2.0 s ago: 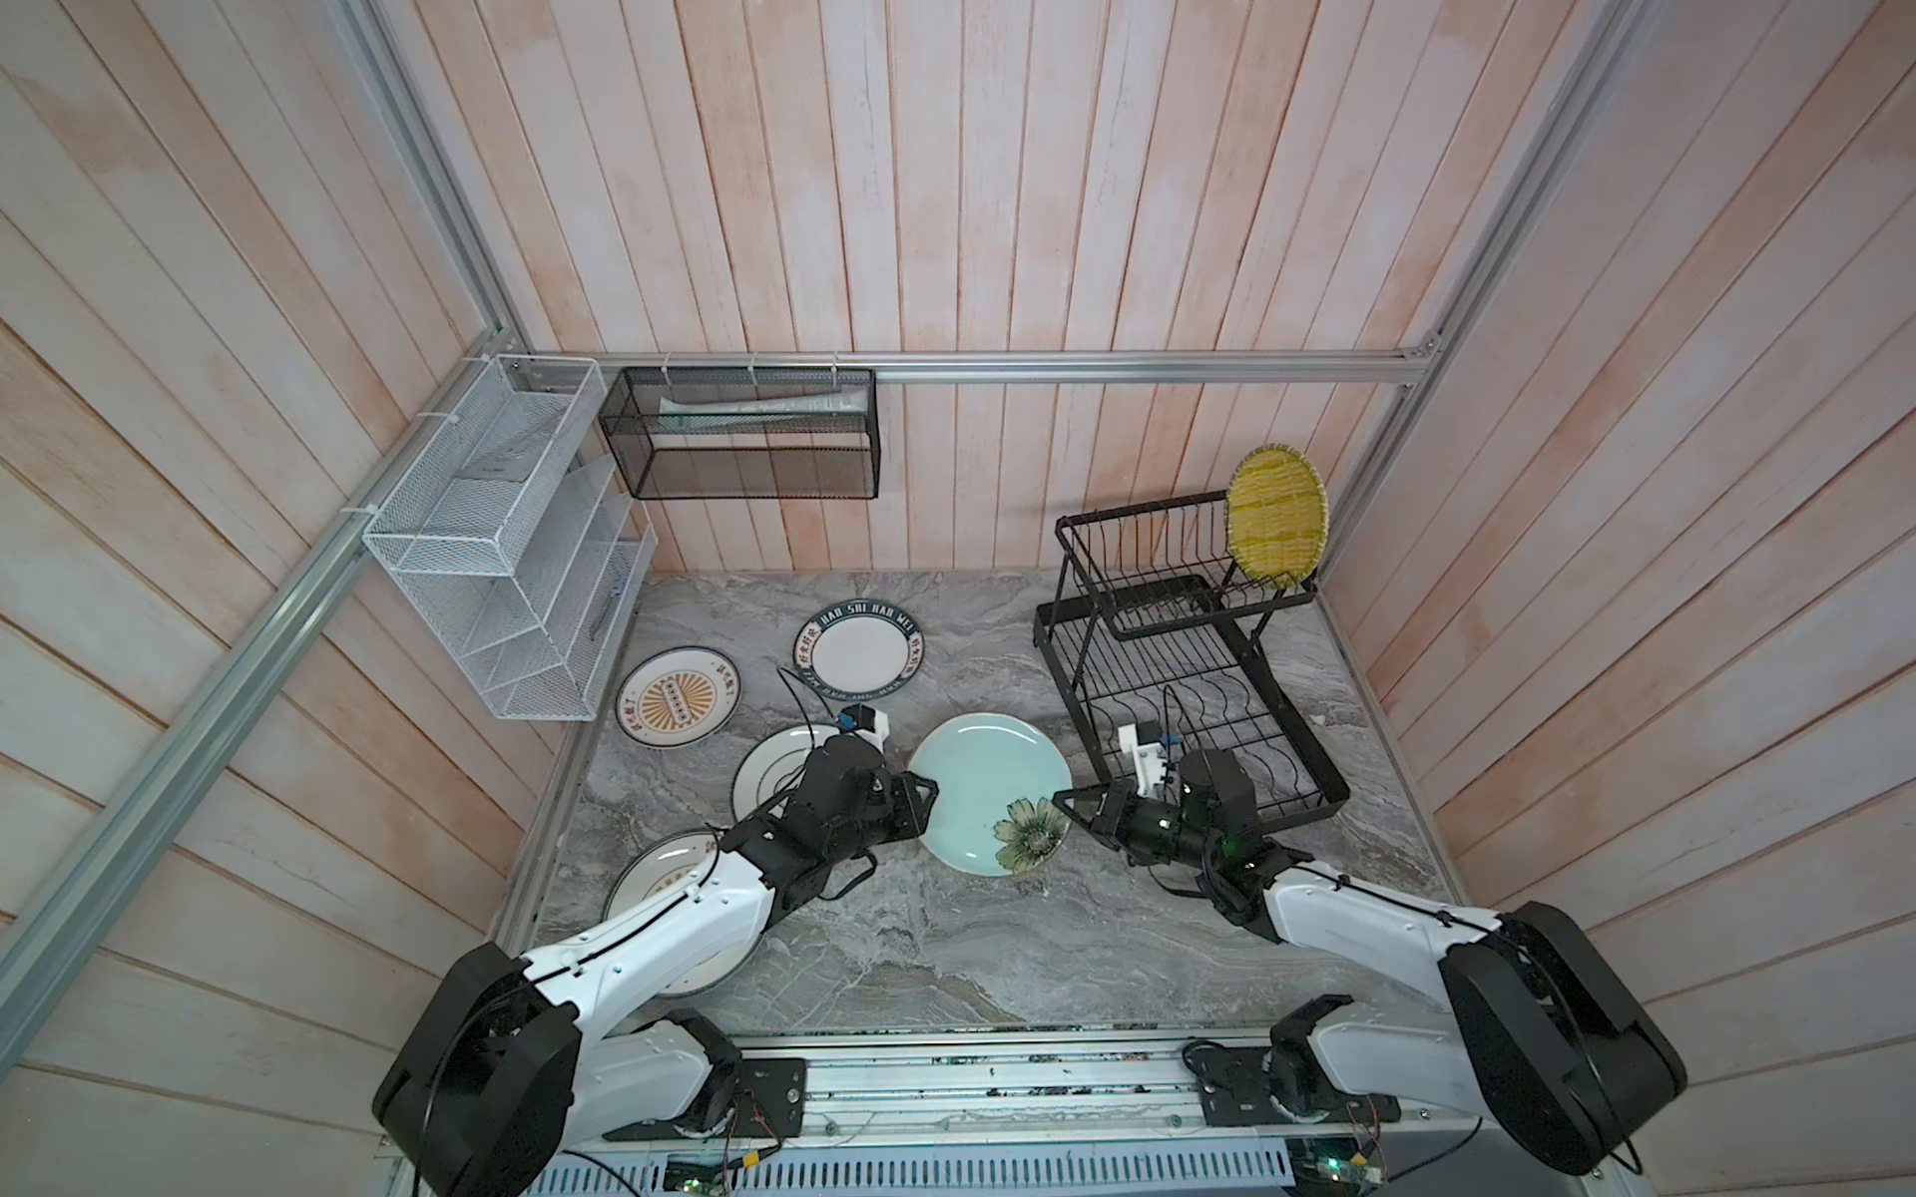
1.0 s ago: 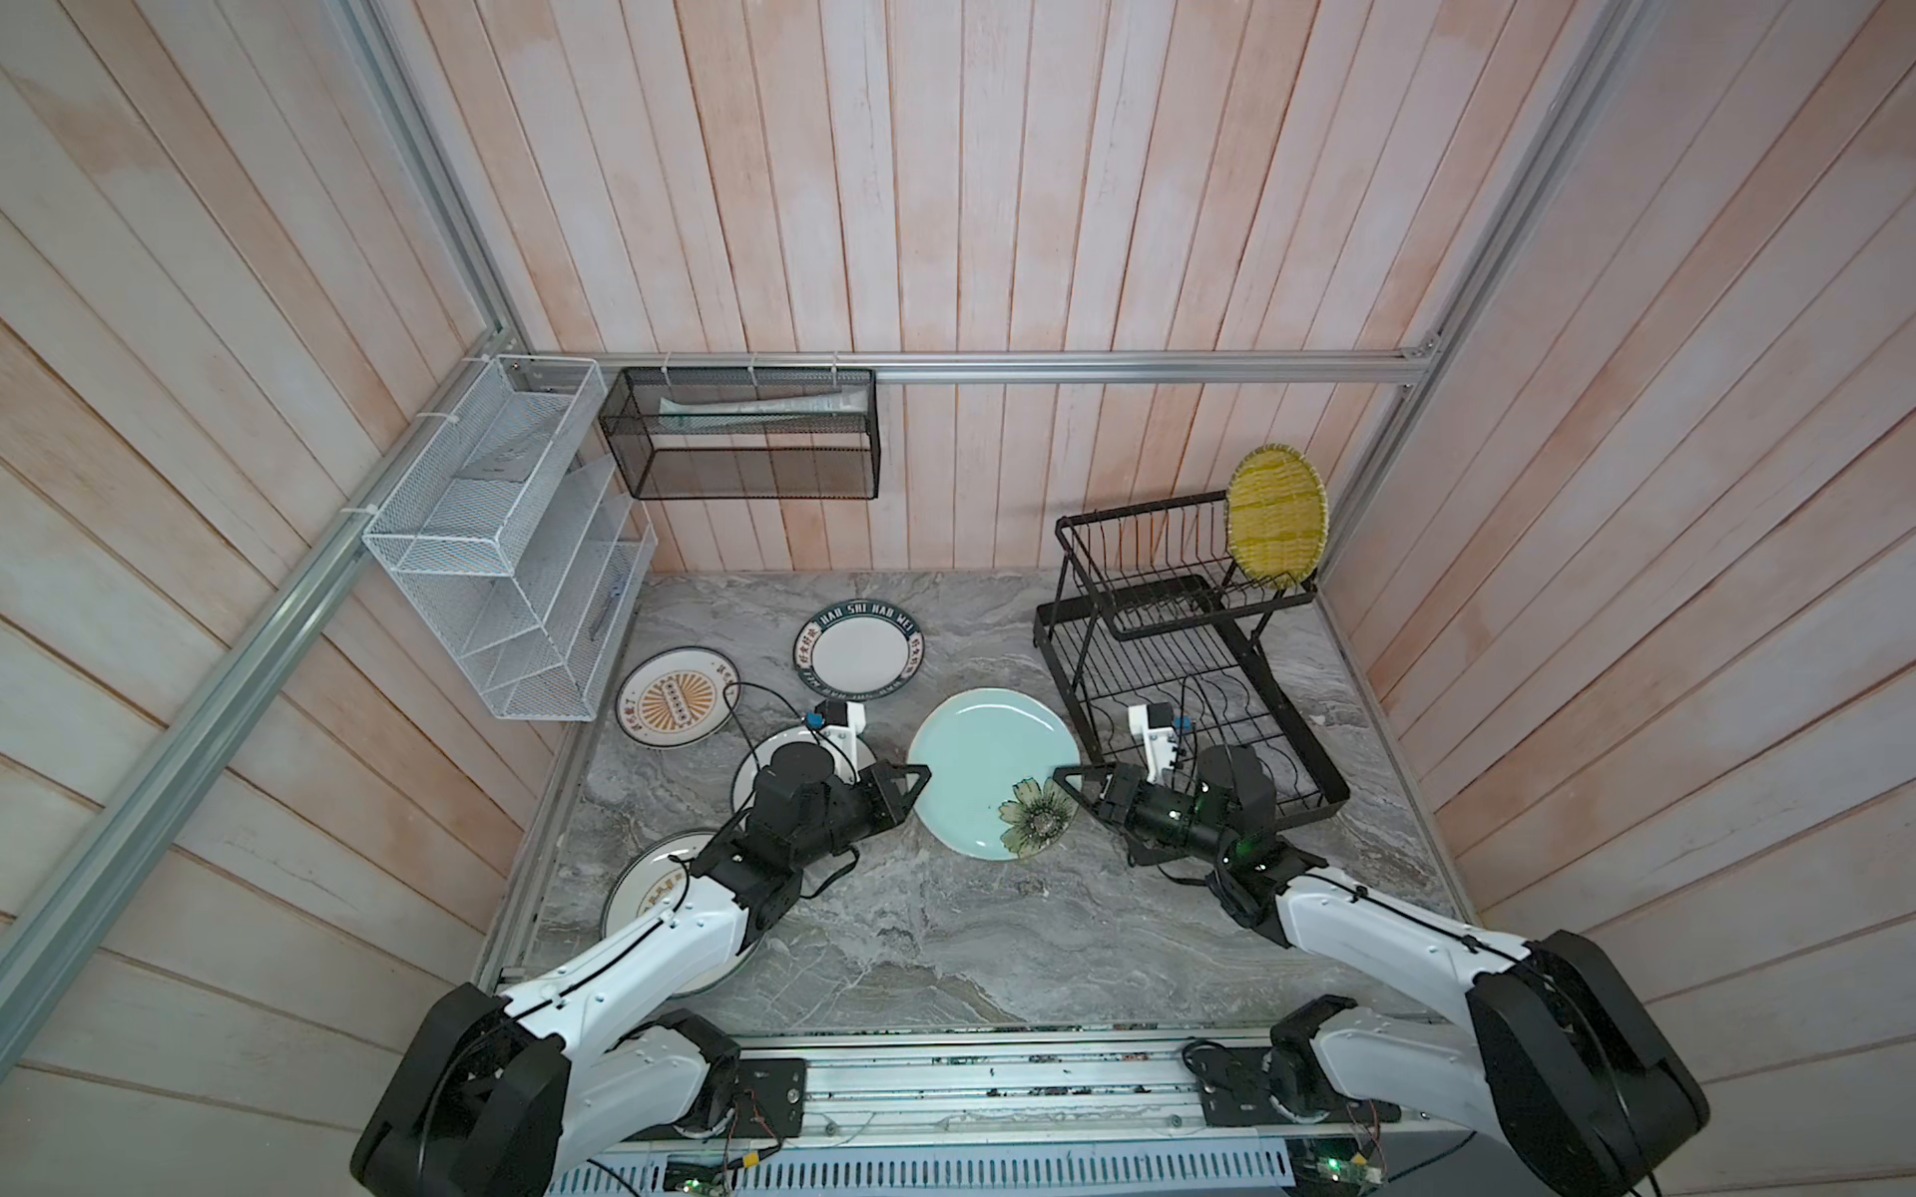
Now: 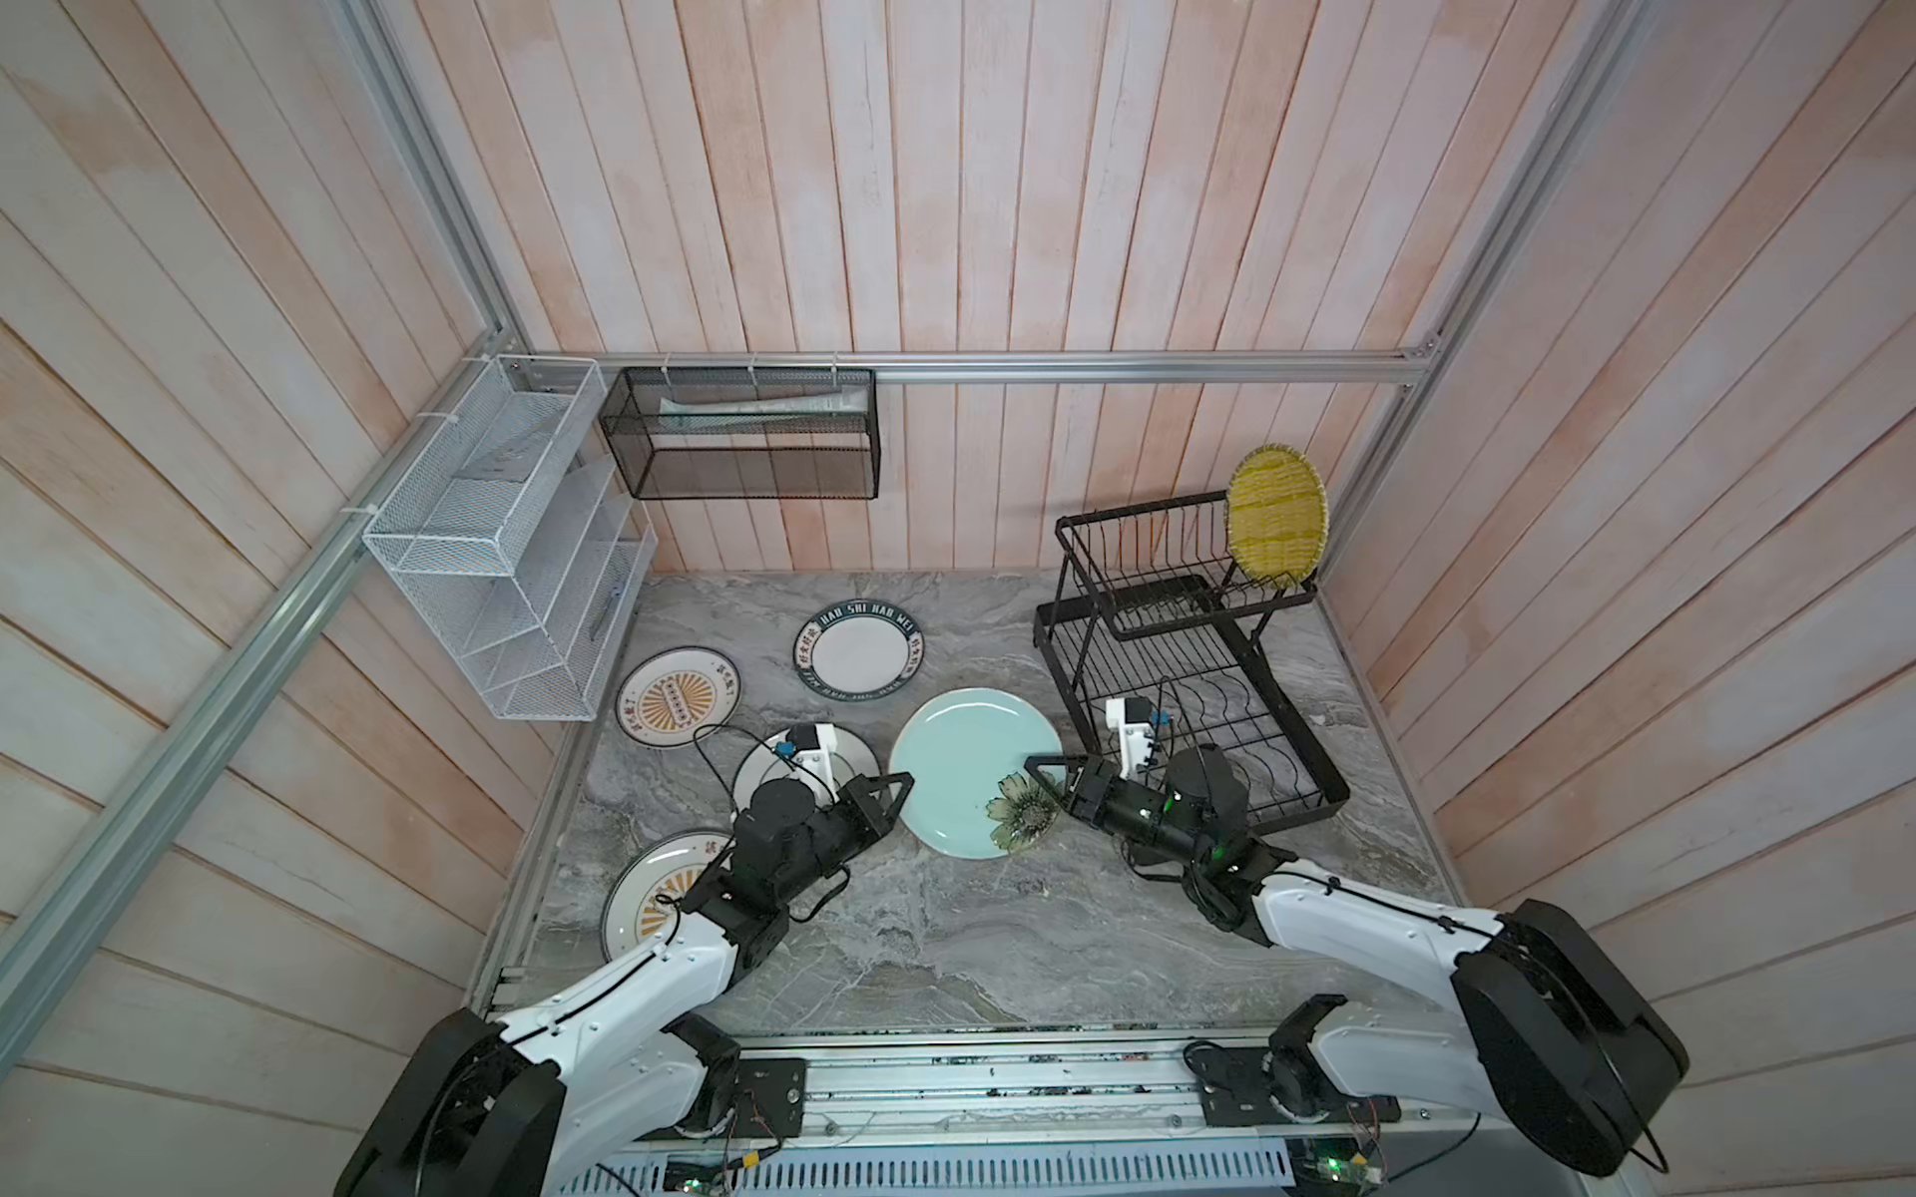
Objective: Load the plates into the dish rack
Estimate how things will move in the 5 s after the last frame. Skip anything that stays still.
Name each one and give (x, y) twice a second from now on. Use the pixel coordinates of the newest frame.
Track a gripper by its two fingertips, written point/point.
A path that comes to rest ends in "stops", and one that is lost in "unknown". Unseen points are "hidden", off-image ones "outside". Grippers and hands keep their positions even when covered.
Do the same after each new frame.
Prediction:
mint green plate with flower: (976, 772) (976, 762) (975, 754) (977, 749) (1009, 719) (1084, 604) (1150, 520) (1201, 484) (1235, 475) (1248, 478) (1257, 481)
robot's right gripper: (1026, 762)/(1036, 769) (1009, 754)/(1019, 761) (1000, 760)/(1006, 764) (1001, 760)/(1004, 762) (1032, 741)/(1036, 743) (1088, 644)/(1091, 645) (1191, 506)/(1198, 506) (1223, 492)/(1234, 491) (1263, 475)/(1275, 474) (1272, 485)/(1285, 483) (1280, 482)/(1293, 481)

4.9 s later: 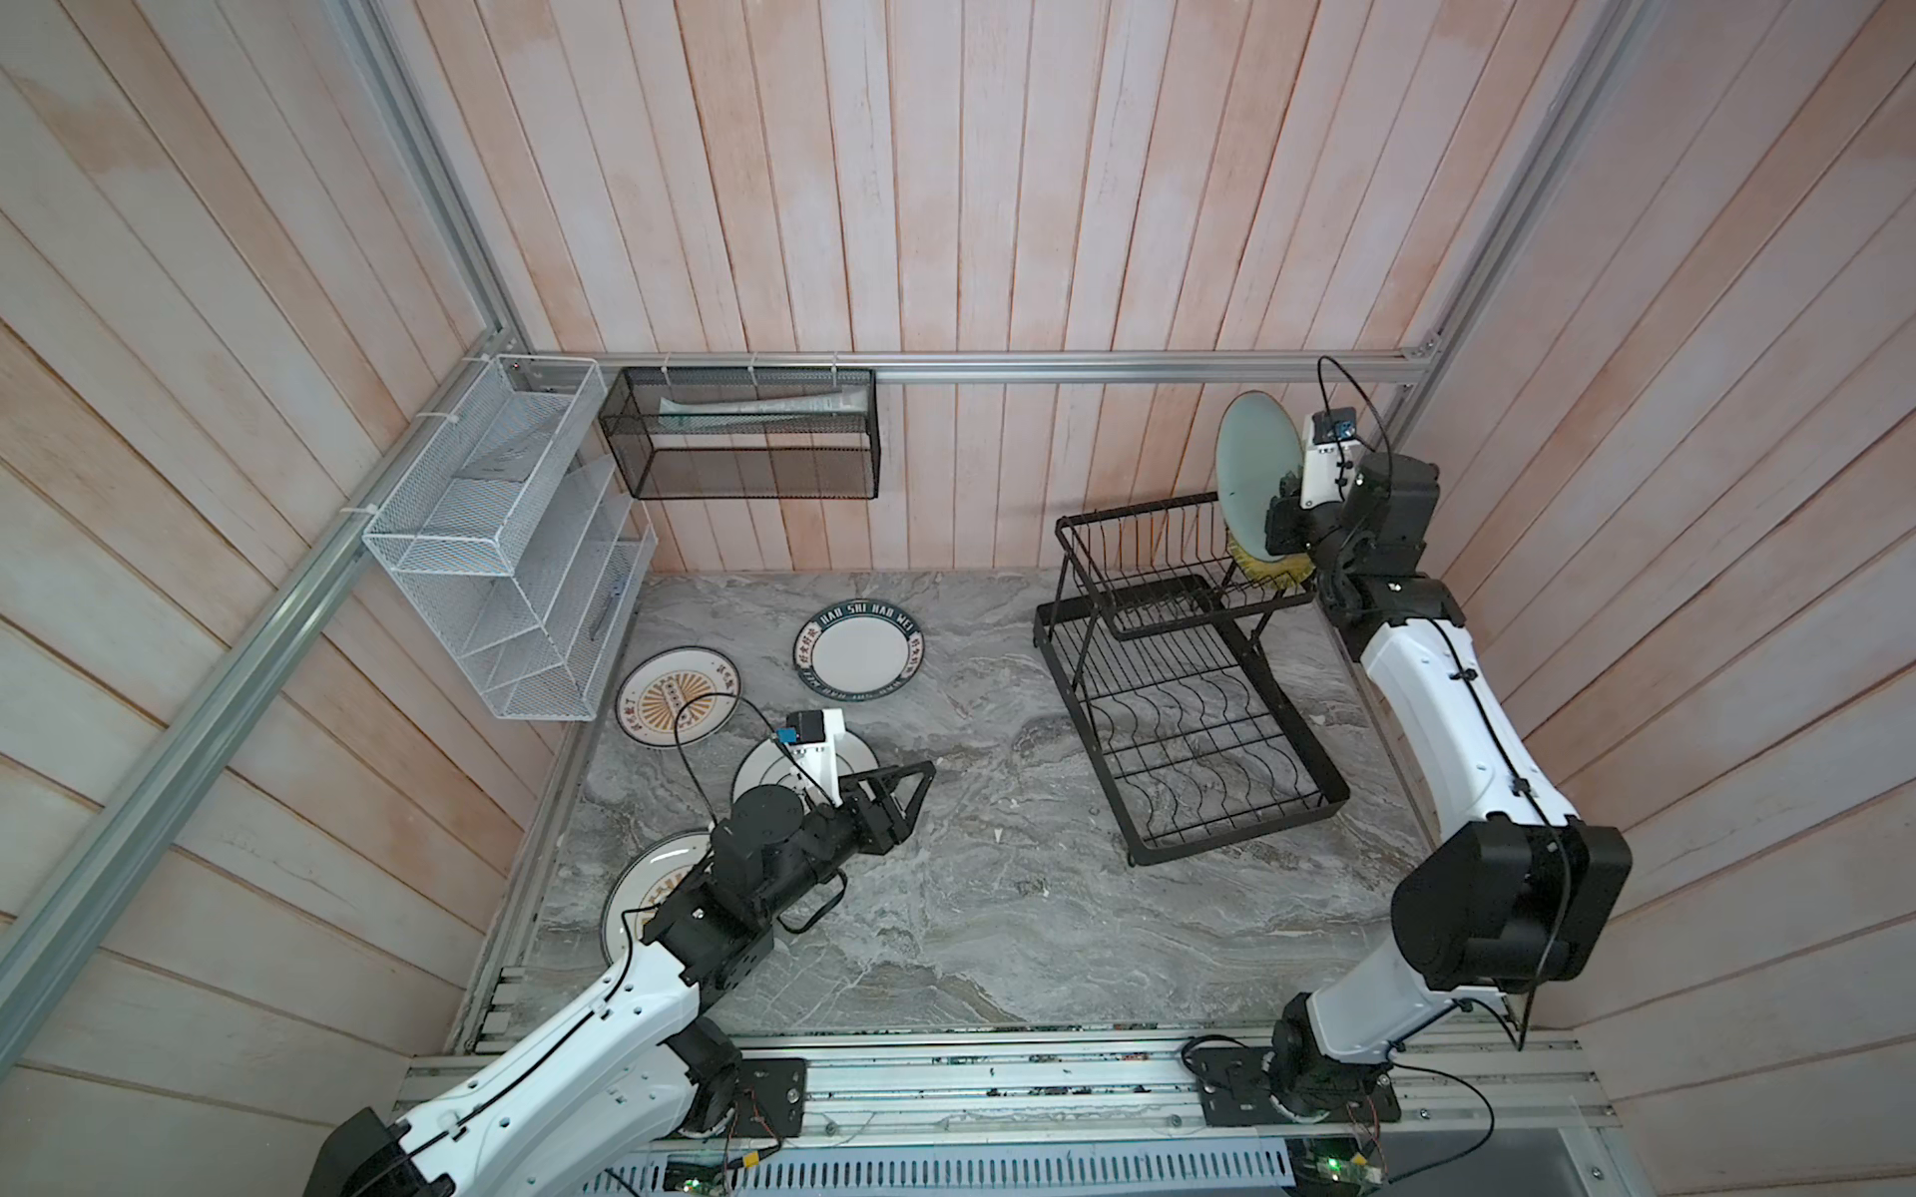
mint green plate with flower: (1260, 476) (1242, 500) stops
robot's right gripper: (1282, 481)/(1296, 479) (1265, 504)/(1278, 502) (1260, 516)/(1272, 514) (1259, 517)/(1271, 515) (1256, 505)/(1289, 500) (1288, 480)/(1341, 478) (1306, 468)/(1356, 467) (1283, 483)/(1323, 479) (1253, 551)/(1290, 547) (1192, 643)/(1222, 639) (1085, 801)/(1111, 796)

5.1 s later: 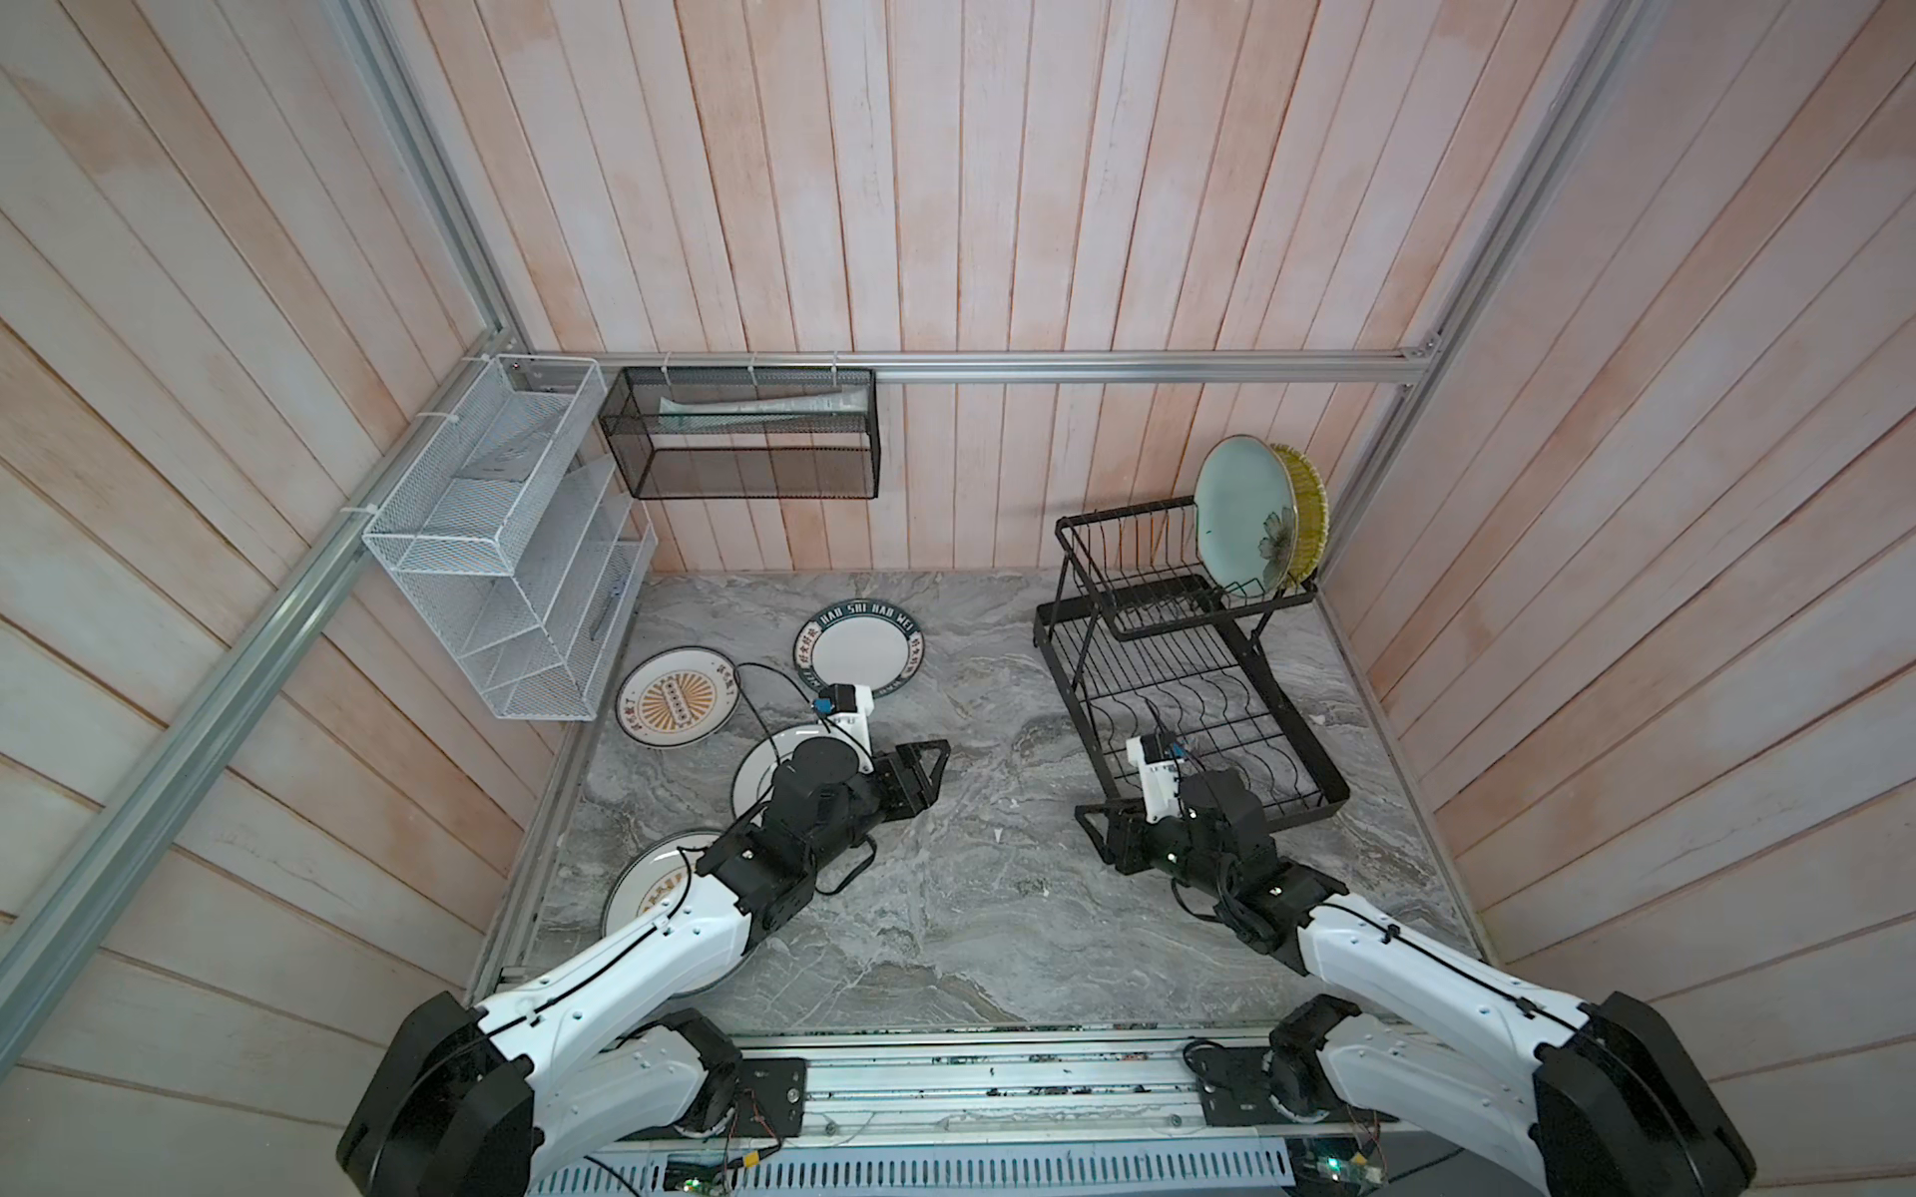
robot's left gripper: (911, 755)/(947, 747) (901, 760)/(938, 751) (867, 764)/(905, 750) (818, 764)/(859, 747) (790, 779)/(831, 759) (790, 810)/(830, 789) stops
robot's right gripper: (1079, 809)/(1107, 805) (1085, 801)/(1115, 799) (1076, 799)/(1105, 796) (1014, 788)/(1042, 782) (951, 793)/(971, 796) (908, 805)/(926, 813) (879, 785)/(895, 795) (866, 777)/(879, 785) (859, 772)/(868, 778) stops

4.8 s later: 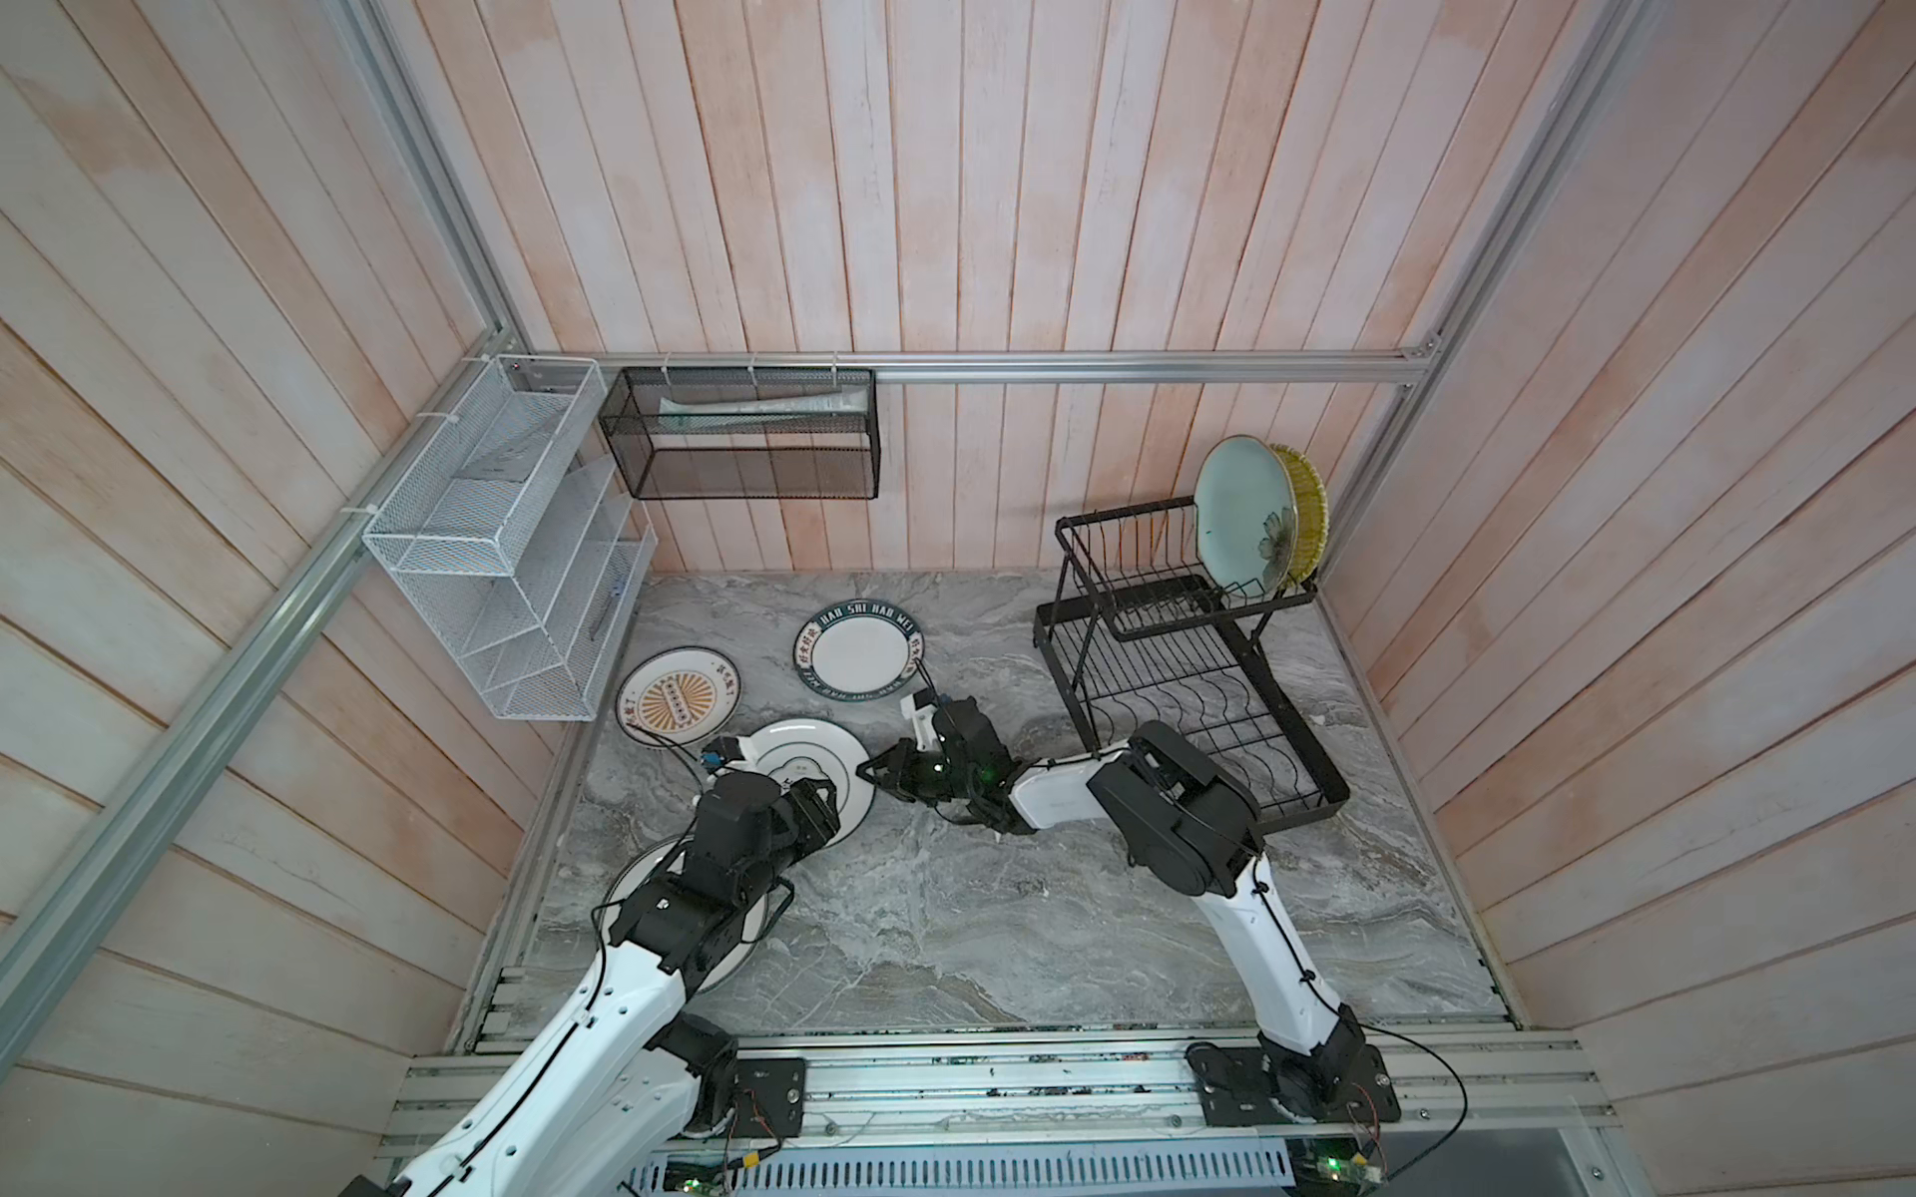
white plate with thin dark rim and characters: (799, 781) (835, 790) (877, 799) (910, 784) (908, 780) (906, 776) (911, 766) (928, 754) (943, 751) stops
robot's left gripper: (794, 809)/(832, 786) (798, 815)/(835, 792) (819, 802)/(855, 780) (831, 789)/(867, 770) (831, 785)/(866, 768) (839, 792)/(867, 779) (854, 776)/(864, 771) (873, 753)/(875, 752) (887, 751)/(889, 750) stops
robot's right gripper: (857, 774)/(859, 775) (890, 780)/(892, 781) (934, 789)/(937, 790) (974, 776)/(976, 777) (979, 766)/(981, 767) (971, 768)/(973, 769) (978, 760)/(980, 761) (990, 751)/(996, 754) stops

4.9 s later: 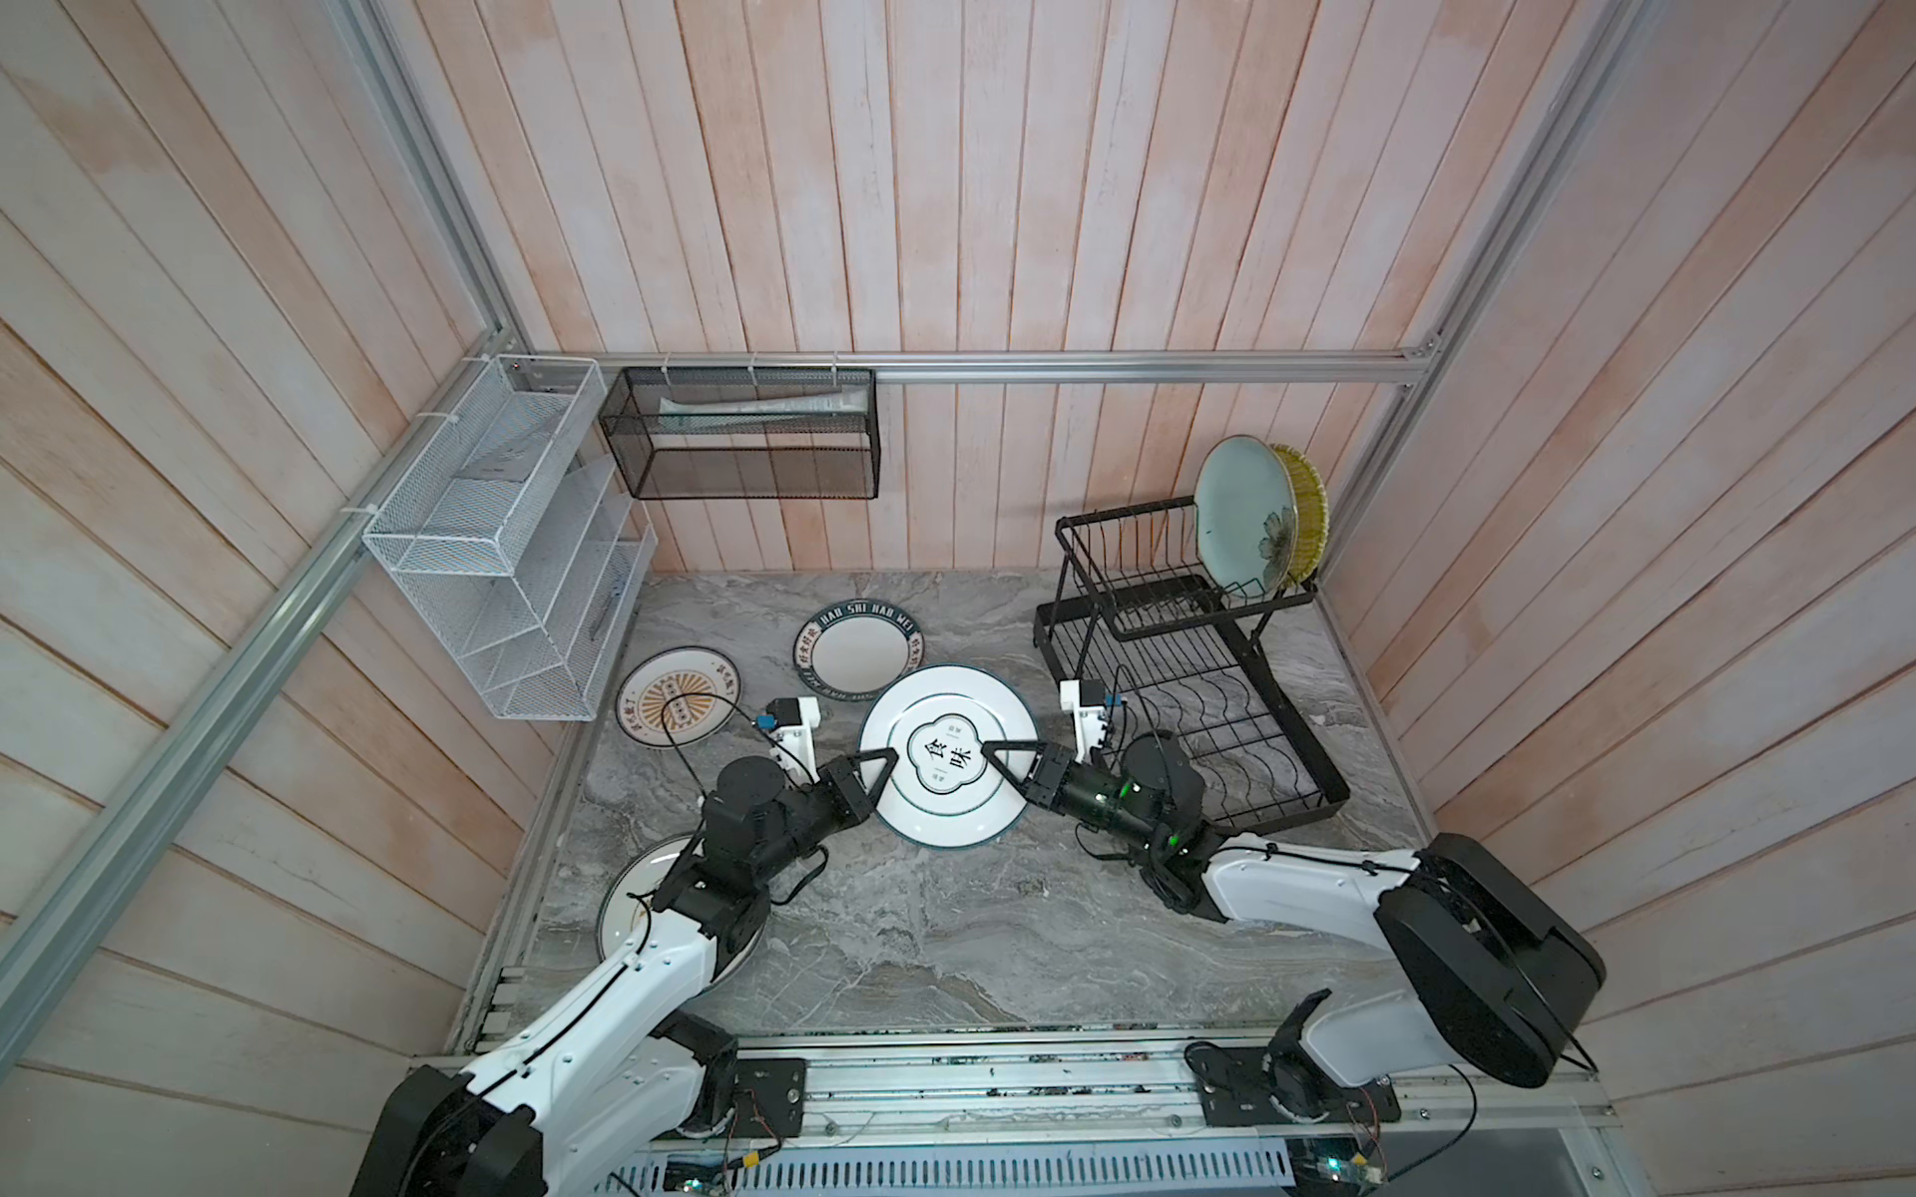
white plate with thin dark rim and characters: (946, 757) (983, 717) (1022, 669) (1095, 581) (1182, 519) (1218, 496) (1218, 495) (1218, 494) (1223, 496) (1220, 497) (1209, 506)
robot's right gripper: (985, 747)/(987, 748) (1011, 721)/(1014, 722) (1062, 662)/(1064, 662) (1130, 588)/(1134, 588) (1232, 519)/(1238, 520) (1269, 500)/(1278, 501) (1264, 480)/(1274, 480) (1249, 488)/(1258, 487) (1251, 491)/(1260, 489) (1253, 489)/(1262, 487) (1239, 497)/(1248, 495)

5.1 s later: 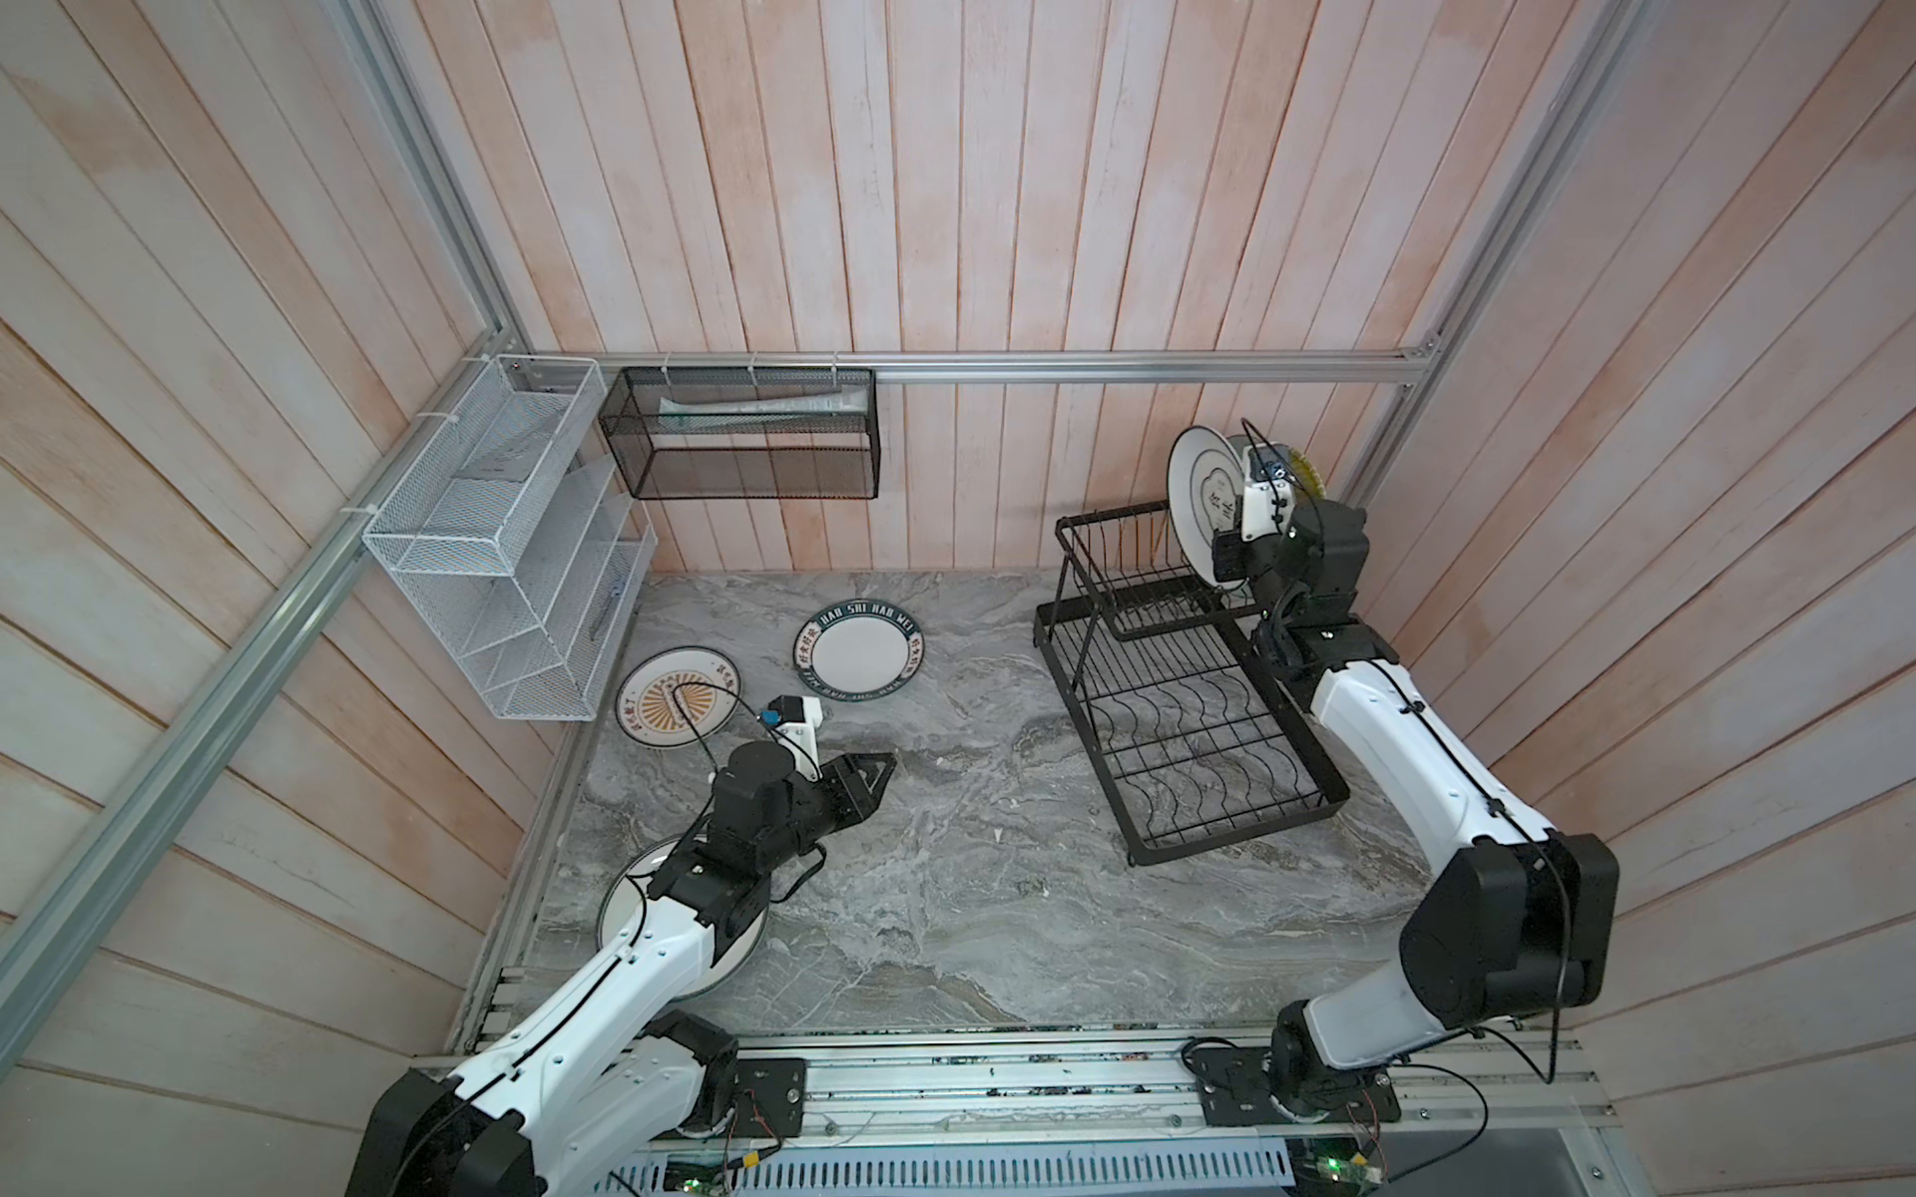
robot's left gripper: (878, 766)/(893, 759) (878, 766)/(893, 759) (877, 767)/(893, 760) (877, 767)/(893, 760) (879, 764)/(895, 758) (881, 769)/(900, 760) (878, 780)/(905, 768) (847, 756)/(871, 738) (821, 719)/(839, 698) (823, 705)/(837, 684) (823, 691)/(832, 676)
robot's right gripper: (1238, 499)/(1247, 497) (1234, 510)/(1242, 509) (1229, 515)/(1240, 513) (1220, 513)/(1252, 508) (1230, 497)/(1280, 490) (1259, 495)/(1321, 490) (1198, 624)/(1245, 618) (1088, 737)/(1121, 724) (1036, 797)/(1064, 781) (1029, 801)/(1055, 787) (1030, 807)/(1055, 795)

